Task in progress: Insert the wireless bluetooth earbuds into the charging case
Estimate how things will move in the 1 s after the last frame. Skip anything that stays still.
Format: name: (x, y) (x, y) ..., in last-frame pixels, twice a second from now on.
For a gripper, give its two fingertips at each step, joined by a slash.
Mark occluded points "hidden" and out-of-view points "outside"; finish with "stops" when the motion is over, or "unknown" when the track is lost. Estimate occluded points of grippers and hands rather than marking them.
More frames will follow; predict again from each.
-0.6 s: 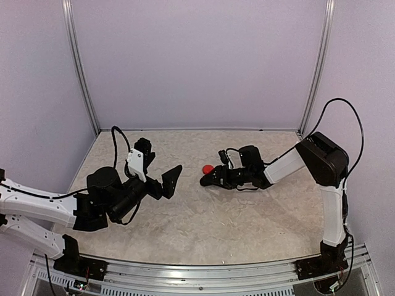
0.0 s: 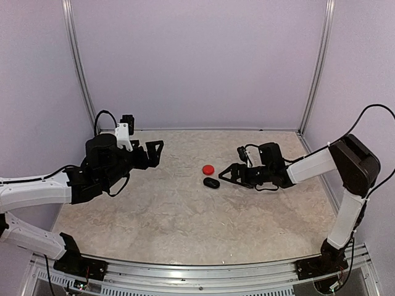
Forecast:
robot's left gripper: (138, 142)/(162, 142) (132, 150)/(155, 147) (129, 173)/(150, 171)
robot's right gripper: (220, 176)/(233, 180) (240, 155)/(257, 152) (247, 177)/(265, 172)

